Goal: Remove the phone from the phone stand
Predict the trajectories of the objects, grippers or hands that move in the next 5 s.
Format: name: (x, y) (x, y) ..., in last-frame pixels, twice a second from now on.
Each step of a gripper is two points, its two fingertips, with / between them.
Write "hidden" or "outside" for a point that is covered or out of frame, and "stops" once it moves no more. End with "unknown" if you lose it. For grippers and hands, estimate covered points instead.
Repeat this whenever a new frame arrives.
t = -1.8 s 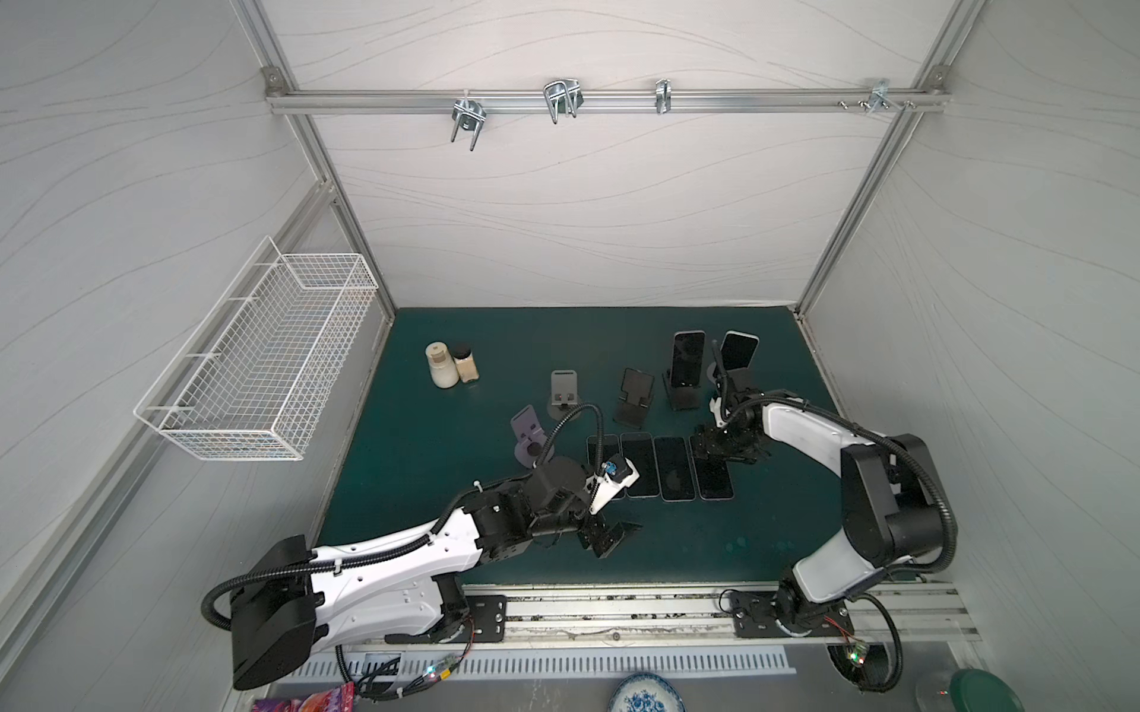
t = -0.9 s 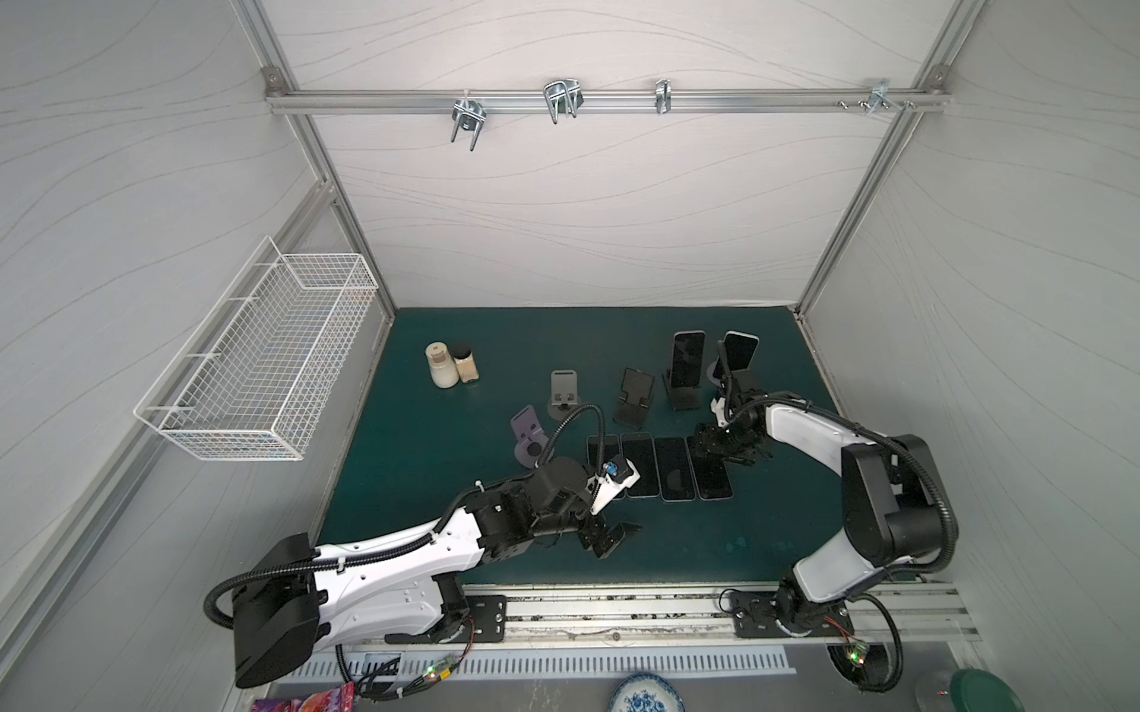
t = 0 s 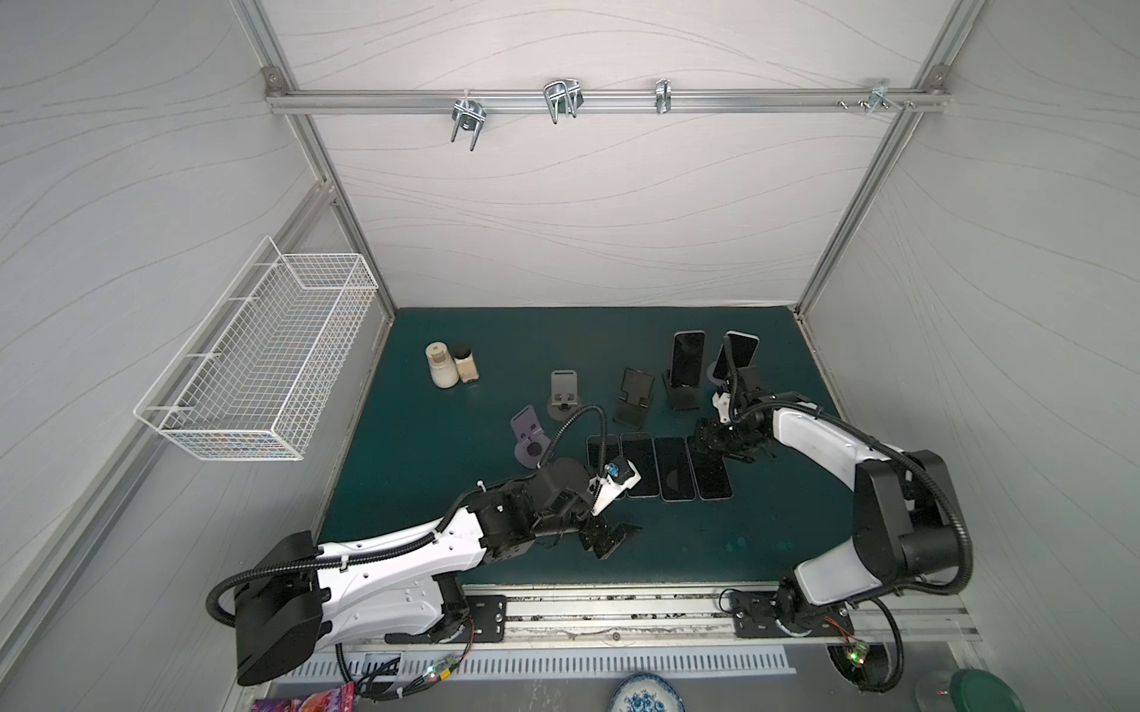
left gripper: (639, 527)/(607, 555) (639, 527)/(607, 555) (682, 475)/(629, 506) (680, 457)/(638, 485) (675, 445)/(639, 473) stops
right gripper: (691, 440)/(725, 450) (702, 420)/(721, 436) (711, 368)/(727, 390) (704, 362)/(720, 385) (696, 363)/(714, 386) (695, 363)/(712, 386) (684, 365)/(704, 386) (678, 361)/(702, 378) (673, 357)/(700, 371) stops

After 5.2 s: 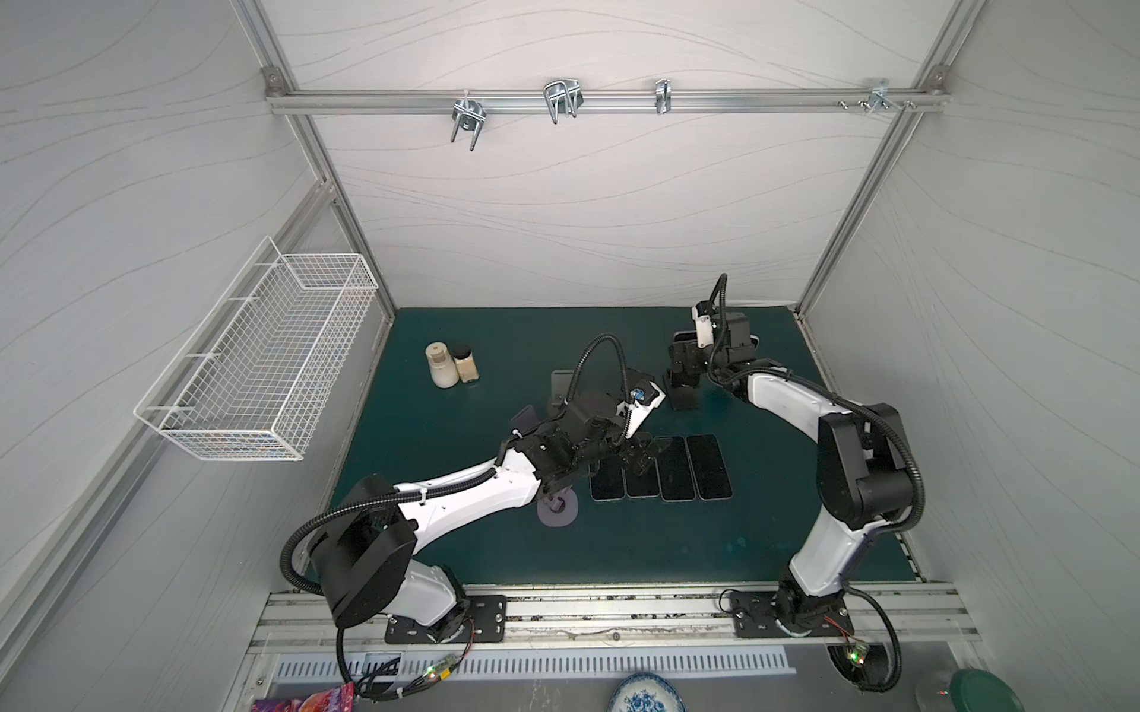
black phone: (688, 358) (688, 358) (688, 358) (688, 358) (688, 358) (688, 358) (688, 358) (688, 357) (691, 356) (698, 368) (704, 394)
right gripper: (668, 351)/(702, 361) (668, 348)/(702, 358) (668, 346)/(702, 356) (668, 345)/(702, 356) (670, 345)/(702, 354) (672, 347)/(702, 354) (672, 347)/(702, 354) (672, 346)/(704, 353) (674, 344)/(706, 351) (680, 359)/(712, 364) (688, 385)/(720, 389)

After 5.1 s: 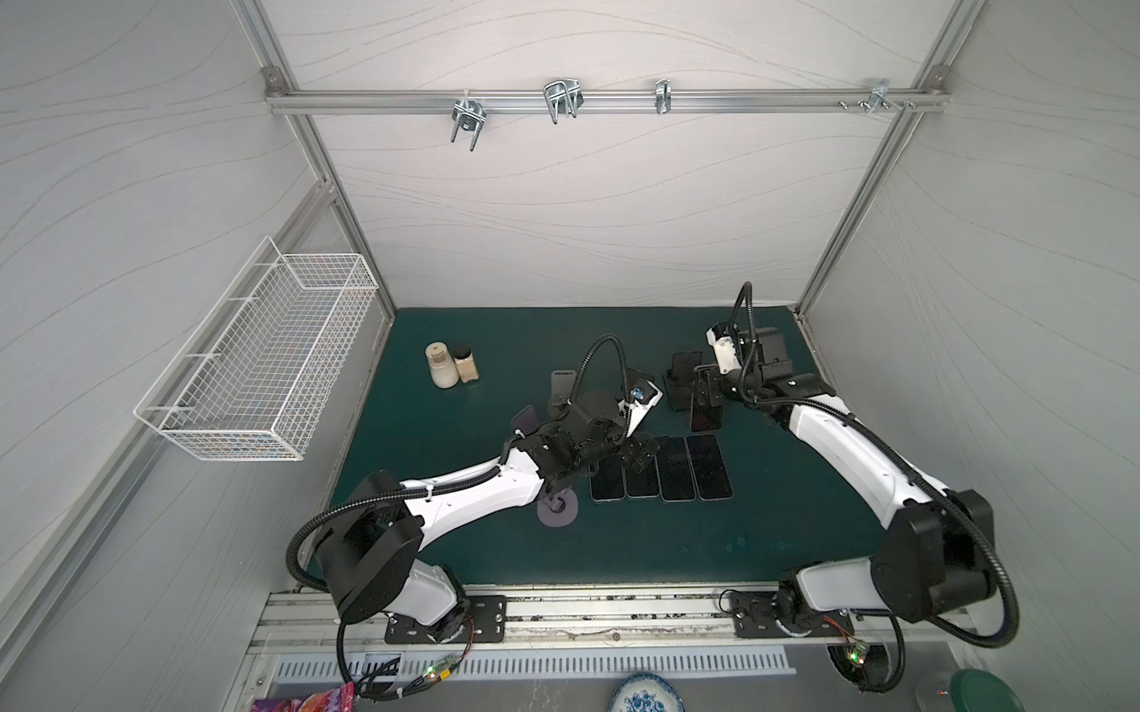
black phone: (705, 399) (718, 427) (730, 444) (744, 460) stops
left gripper: (668, 440)/(639, 470) (670, 447)/(643, 477) (679, 470)/(651, 496) (693, 487)/(659, 511) stops
right gripper: (689, 390)/(721, 393) (700, 418)/(734, 420) (713, 434)/(746, 434) (726, 447)/(761, 447) stops

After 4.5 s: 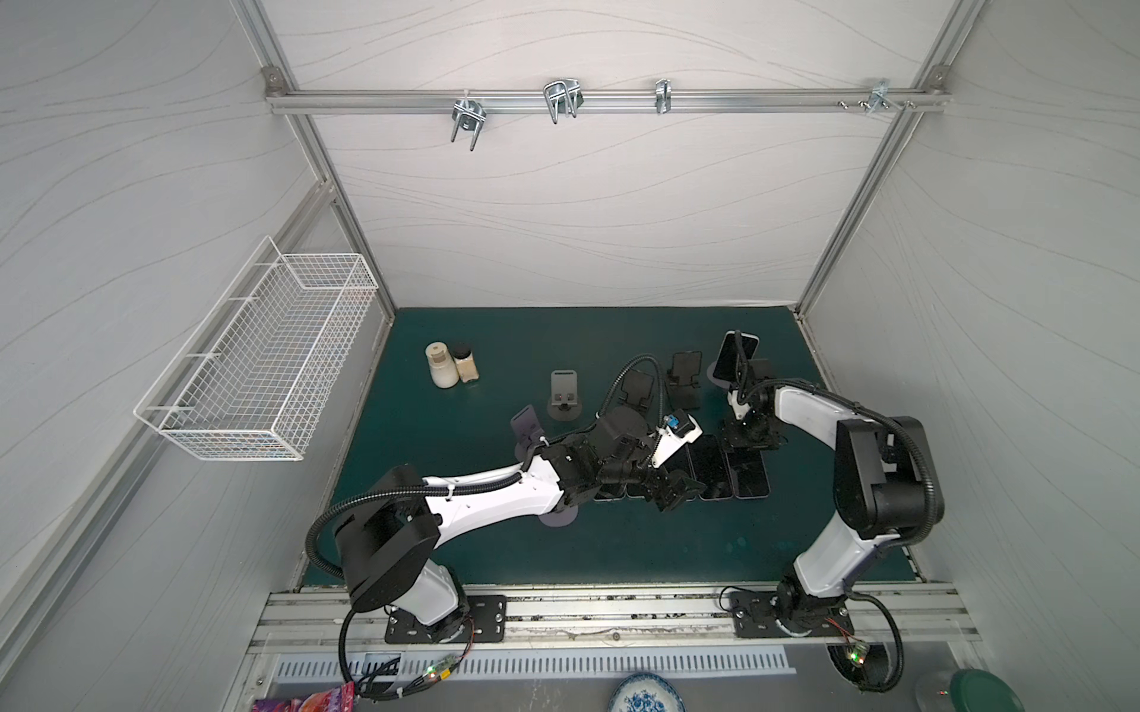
right gripper: (727, 447)/(762, 447) (726, 446)/(762, 446) (726, 446)/(761, 446) (725, 445)/(761, 445) (722, 443)/(761, 445) (720, 442)/(761, 443) (720, 440)/(761, 443) (720, 437)/(761, 441) (725, 427)/(759, 434) (722, 421)/(750, 433) (709, 424)/(734, 438)

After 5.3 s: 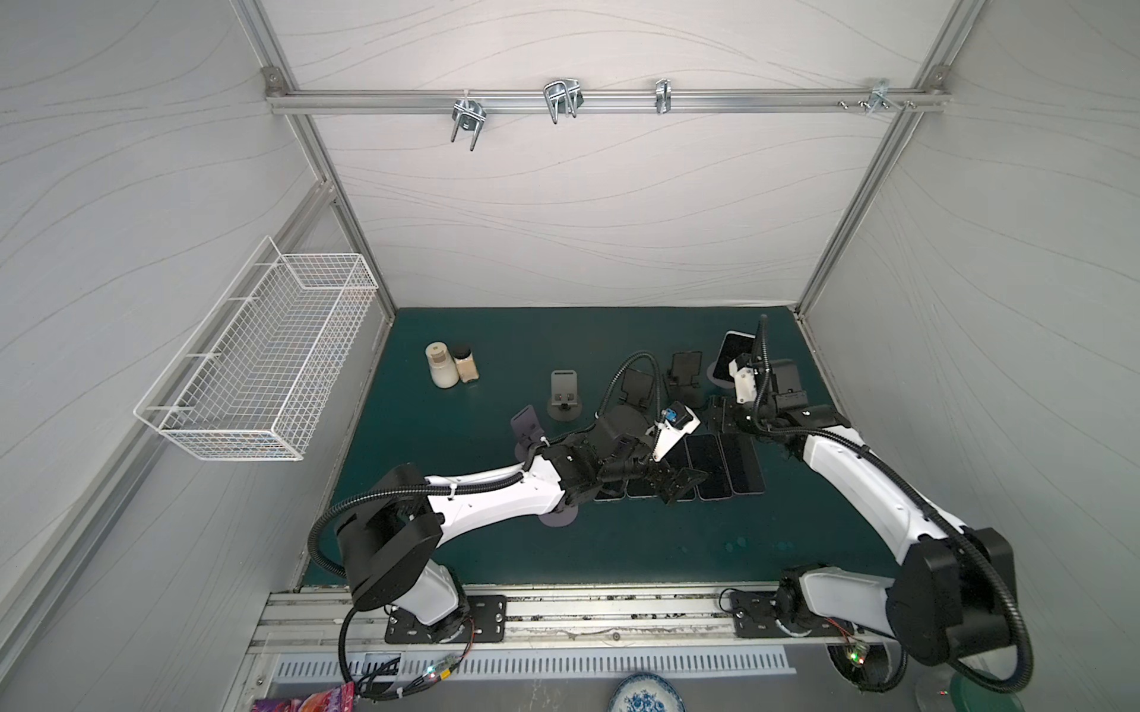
left gripper: (707, 473)/(668, 502) (705, 472)/(666, 499) (698, 461)/(664, 486) (700, 443)/(670, 469) (710, 405)/(688, 433) (716, 400)/(696, 427) stops
right gripper: (702, 415)/(723, 433) (701, 405)/(722, 424) (697, 389)/(716, 409) (696, 374)/(717, 397) (710, 362)/(736, 380) (714, 353)/(744, 371) (714, 349)/(748, 366) (713, 348)/(748, 362) stops

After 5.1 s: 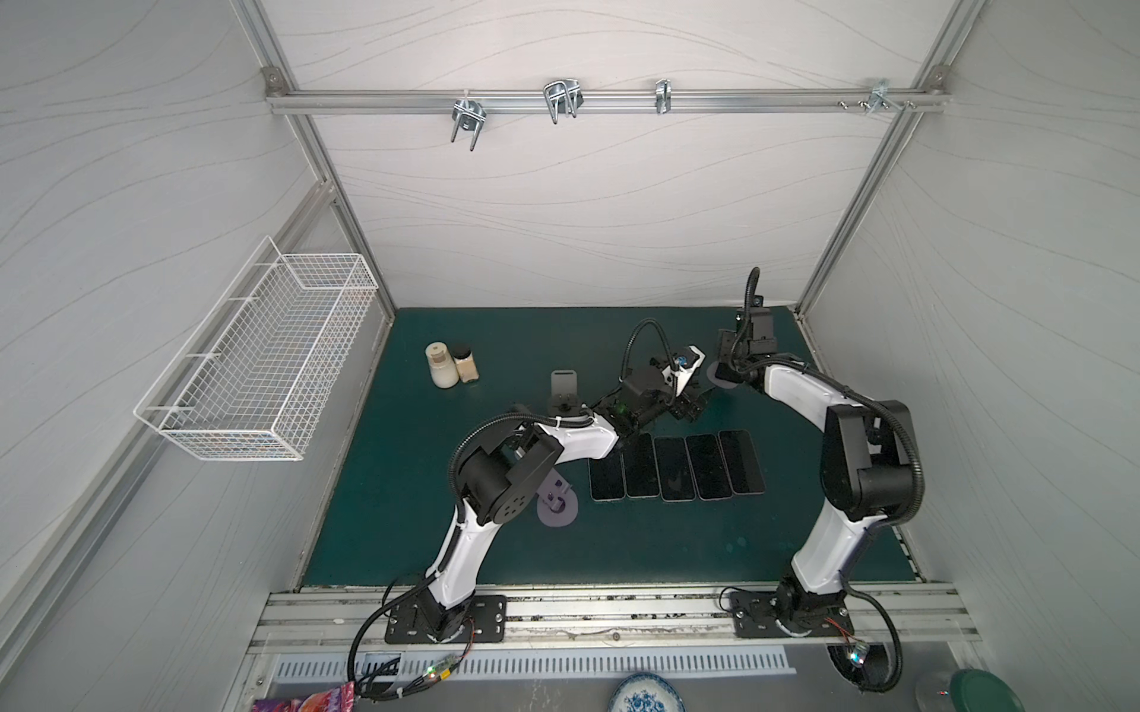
black phone with white edge: (734, 358) (734, 358) (734, 356) (734, 351) (736, 352) (740, 375) (733, 401) (727, 427) (730, 432) (735, 435) (744, 439)
left gripper: (711, 397)/(693, 420) (711, 397)/(693, 420) (711, 397)/(693, 420) (711, 397)/(693, 420) (711, 397)/(693, 420) (718, 403)/(699, 429) (724, 421)/(702, 446) (730, 440)/(705, 463) (733, 447)/(708, 470) stops
right gripper: (720, 344)/(750, 354) (720, 344)/(750, 354) (720, 342)/(750, 352) (720, 339)/(750, 348) (721, 340)/(752, 349) (725, 361)/(757, 370) (719, 387)/(752, 396) (714, 413)/(746, 422) (717, 418)/(750, 426) (721, 421)/(754, 429) (729, 423)/(762, 430)

